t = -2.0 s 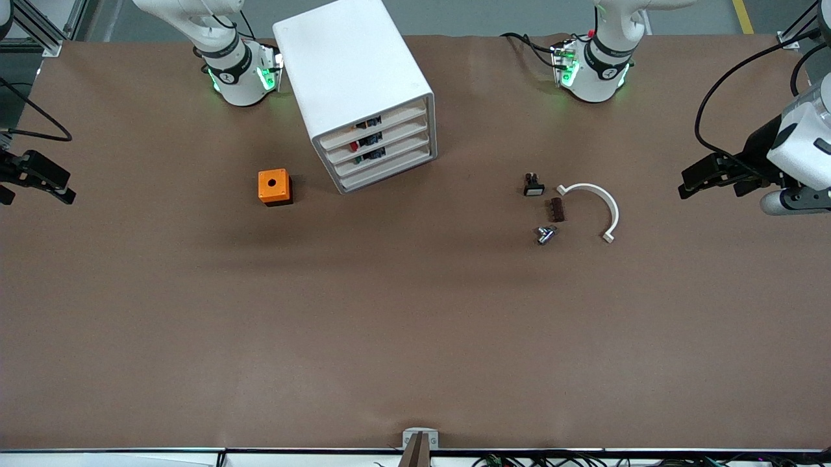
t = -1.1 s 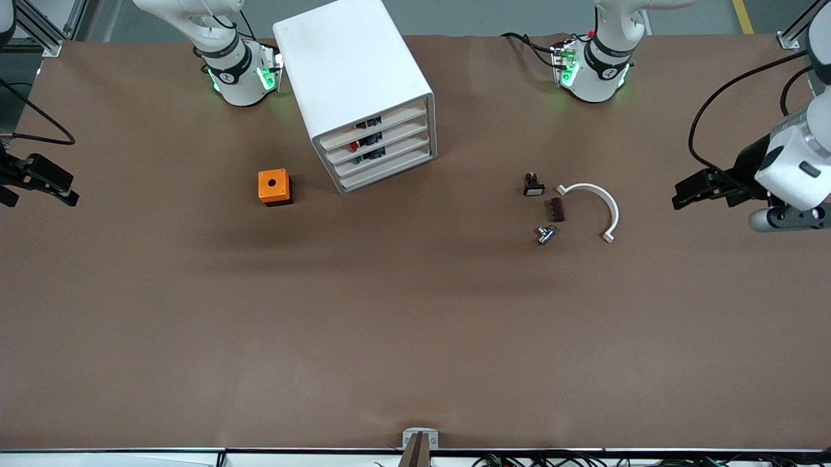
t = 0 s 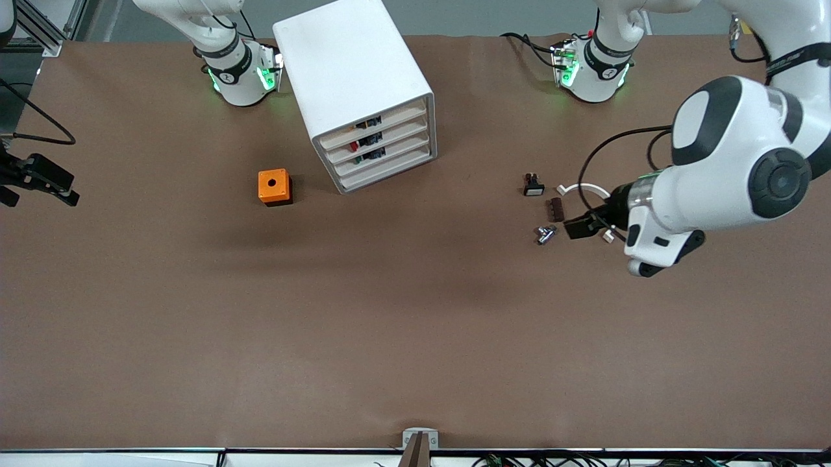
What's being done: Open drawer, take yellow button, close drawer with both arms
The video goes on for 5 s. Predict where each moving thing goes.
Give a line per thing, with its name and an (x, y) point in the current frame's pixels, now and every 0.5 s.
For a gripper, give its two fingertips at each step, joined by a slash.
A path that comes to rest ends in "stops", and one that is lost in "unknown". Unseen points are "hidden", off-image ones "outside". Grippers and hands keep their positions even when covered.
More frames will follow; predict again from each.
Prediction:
white drawer: (355, 83) (355, 83) (355, 83) (355, 83) (355, 83) (355, 83) (355, 83) (357, 90) (365, 108) (374, 127) (380, 138)
yellow push button: (366, 123) (366, 123) (366, 123) (366, 123) (366, 123) (366, 123) (366, 123) (369, 128) (376, 143) (385, 160) (390, 171)
robot's left gripper: (567, 226)/(604, 204) (505, 223)/(527, 186) (460, 208)/(469, 168) (429, 173)/(429, 142) (413, 138)/(413, 122) (408, 115)/(408, 101) (407, 108)/(406, 102) (405, 107)/(405, 104) (414, 122)/(414, 119) (428, 150)/(427, 146) (434, 160)/(434, 156)

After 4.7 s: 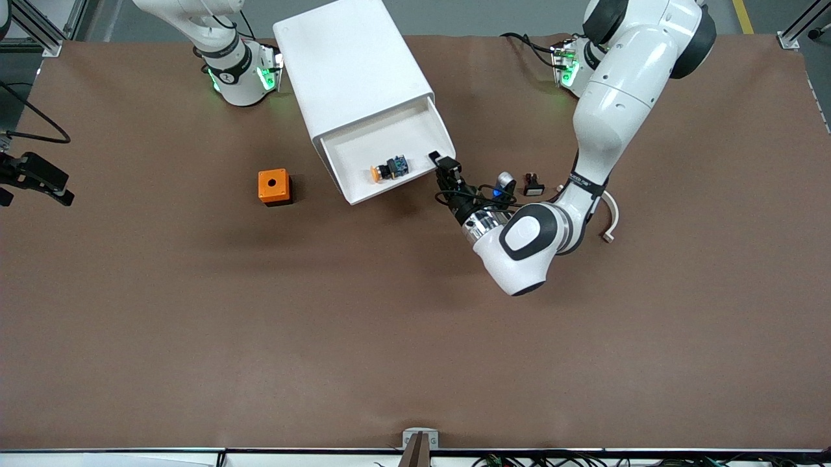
yellow push button: (390, 169) (390, 173) (390, 173) (390, 173) (390, 173) (390, 173) (390, 173) (390, 173) (390, 173) (382, 179) (365, 188)
robot's left gripper: (431, 156)/(431, 152) (435, 165)/(435, 158) (440, 188)/(446, 161) (447, 213)/(466, 179) (452, 248)/(475, 214) (449, 274)/(473, 243) (446, 275)/(472, 245) (448, 278)/(477, 249) (449, 277)/(480, 250) (443, 272)/(476, 248) (430, 260)/(463, 237)
robot's right gripper: (12, 201)/(69, 201) (44, 215)/(97, 213) (80, 227)/(130, 224) (129, 232)/(173, 238) (197, 208)/(232, 230) (263, 185)/(293, 215) (341, 155)/(365, 188) (371, 155)/(391, 186) (380, 153)/(398, 181) (384, 165)/(392, 178) (367, 181)/(377, 193)

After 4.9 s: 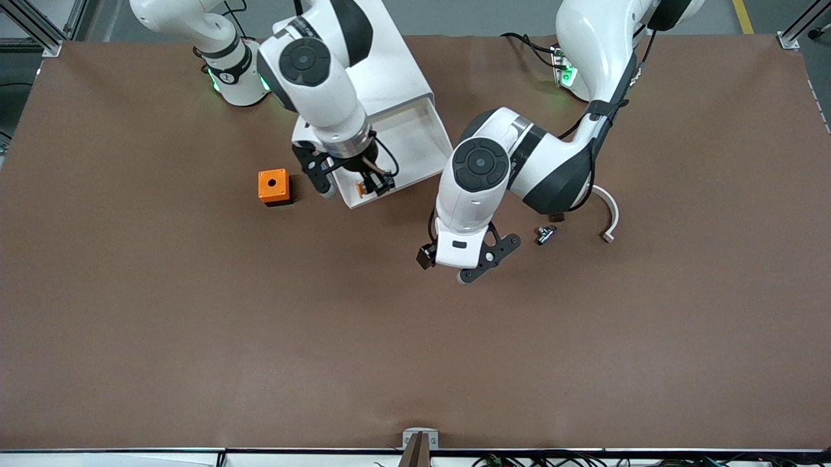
white drawer: (380, 140) (380, 140) (380, 139) (375, 128) (365, 106) (356, 88) stops
yellow push button: (375, 184) (283, 213) (190, 241) (146, 265) (159, 282) (170, 288) stops
robot's left gripper: (431, 262)/(464, 238) (407, 238)/(441, 217) (394, 218)/(428, 200) (384, 192)/(419, 177) (371, 167)/(405, 152) (362, 145)/(395, 130) (360, 141)/(393, 125) (374, 167)/(408, 149) (461, 170)/(506, 160) (628, 153)/(677, 156) (662, 176)/(711, 179)
robot's right gripper: (373, 178)/(382, 190) (289, 212)/(301, 223) (165, 241)/(179, 247) (131, 271)/(146, 273) (153, 282)/(167, 283) (166, 285)/(181, 287) (150, 291)/(184, 293) (116, 292)/(155, 293) (88, 271)/(131, 272) (39, 216)/(90, 215) (38, 199)/(90, 198)

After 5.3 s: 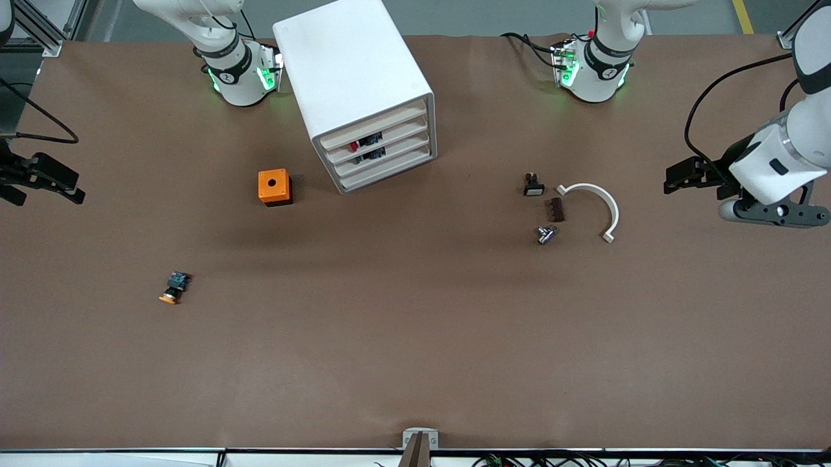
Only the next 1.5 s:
robot's left gripper: (667, 190)/(716, 195) (697, 197)/(750, 200) (712, 170)/(768, 173) (704, 170)/(761, 172)

